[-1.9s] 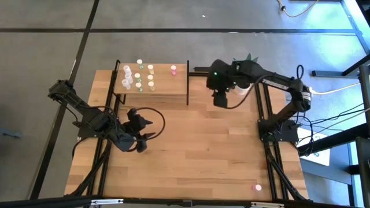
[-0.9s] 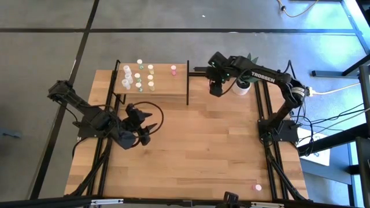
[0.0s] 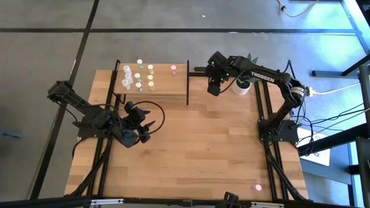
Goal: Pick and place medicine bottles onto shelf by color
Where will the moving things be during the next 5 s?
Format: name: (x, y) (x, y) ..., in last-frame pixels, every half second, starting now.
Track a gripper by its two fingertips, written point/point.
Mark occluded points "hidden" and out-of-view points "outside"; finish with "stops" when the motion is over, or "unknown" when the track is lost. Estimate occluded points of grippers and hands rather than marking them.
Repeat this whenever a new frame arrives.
robot's right gripper: (209, 85)/(211, 80) (209, 89)/(211, 84) (210, 88)/(212, 83) (208, 87)/(209, 80) (209, 87)/(211, 81) (208, 86)/(211, 80) (209, 87)/(212, 82) (208, 88)/(211, 82) (209, 88)/(211, 84) (210, 89)/(211, 86) (209, 94)/(210, 91)

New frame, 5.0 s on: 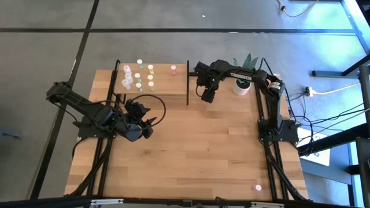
pink bottle with white cap: hidden hidden hidden hidden hidden hidden (179, 92) (182, 105) (184, 116) (185, 119) (186, 120)
robot's left gripper: (151, 110)/(156, 117) (149, 109)/(155, 117) (149, 109)/(155, 117) (149, 104)/(155, 111) (148, 100)/(155, 106) (147, 94)/(155, 100) (154, 92)/(160, 100) (159, 99)/(163, 108) (156, 115)/(159, 124) stops
robot's right gripper: (209, 94)/(210, 91) (204, 105)/(205, 101) (195, 95)/(196, 91) (185, 84)/(186, 79) (181, 79)/(182, 75) (180, 80)/(181, 76) (177, 90)/(176, 86) (182, 108)/(181, 104) (182, 123)/(181, 119) (188, 123)/(187, 119) (186, 122)/(185, 118)

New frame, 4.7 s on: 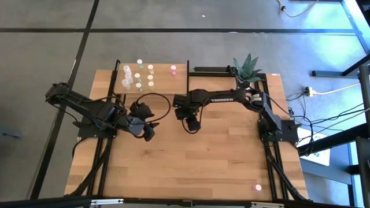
robot's left gripper: (155, 116)/(159, 123) (155, 116)/(159, 123) (154, 116)/(159, 123) (157, 116)/(161, 125) (165, 115)/(168, 124) (180, 117)/(180, 126) (186, 115)/(186, 124) (185, 116)/(186, 124) (187, 115)/(187, 124) stops
robot's right gripper: (188, 123)/(187, 119) (187, 123)/(185, 117) (188, 123)/(186, 115) (187, 113)/(186, 105) (194, 104)/(192, 95) (205, 96)/(203, 86) stops

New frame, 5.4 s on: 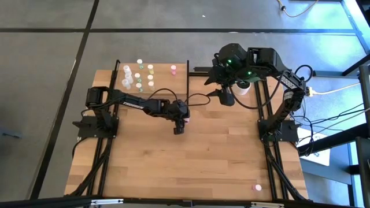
pink bottle with white cap: (186, 120) (183, 114) (177, 93) (172, 78) hidden hidden hidden hidden hidden hidden hidden
robot's left gripper: (187, 118)/(187, 122) (185, 112)/(186, 116) (176, 93)/(178, 97) (168, 77)/(171, 80) (171, 78)/(173, 80) (172, 76)/(174, 78) (173, 76)/(175, 78) (172, 76)/(175, 78) (172, 75)/(176, 79) (173, 71)/(177, 75) (175, 80)/(178, 86)
robot's right gripper: (206, 96)/(204, 85) (206, 96)/(204, 85) (205, 95)/(203, 84) (205, 95)/(203, 84) (203, 94)/(201, 83) (203, 94)/(201, 83) (202, 88)/(202, 77) (202, 87)/(202, 76) (202, 87)/(202, 76) (203, 87)/(203, 76) (221, 103)/(220, 91)

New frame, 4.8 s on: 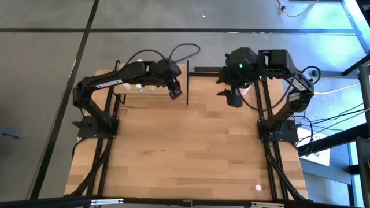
robot's left gripper: (175, 76)/(179, 82) (176, 88)/(179, 94) (177, 96)/(180, 102) (177, 102)/(181, 107) (178, 102)/(182, 107) (178, 104)/(181, 110) stops
robot's right gripper: (215, 94)/(215, 83) (237, 114)/(236, 104) (259, 140)/(257, 131) (266, 151)/(268, 143) (265, 153)/(270, 146) (252, 168)/(261, 165) (251, 173)/(260, 169) (251, 180)/(259, 175) (247, 186)/(255, 181) (251, 188)/(259, 183) (253, 190)/(260, 184)

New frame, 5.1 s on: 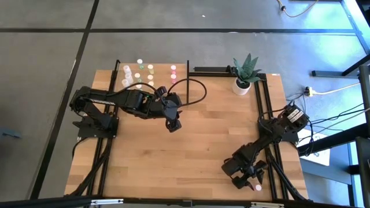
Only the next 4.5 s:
pink bottle with white cap: (257, 187) (257, 187) (257, 187) (257, 187) (257, 187) (246, 190) (226, 177) (218, 167) (209, 157) (204, 152)
robot's left gripper: (178, 104)/(181, 111) (178, 104)/(181, 111) (178, 104)/(181, 111) (178, 104)/(181, 111) (178, 104)/(181, 111) (176, 104)/(178, 111) (171, 110)/(173, 116) (170, 113)/(172, 120) stops
robot's right gripper: (253, 190)/(261, 184) (253, 191)/(260, 185) (254, 191)/(261, 186) (255, 191)/(261, 186) (256, 190)/(259, 187) (244, 193)/(247, 190) (224, 182)/(227, 180) (209, 161)/(213, 161) (205, 158)/(209, 158) (200, 153)/(205, 154)

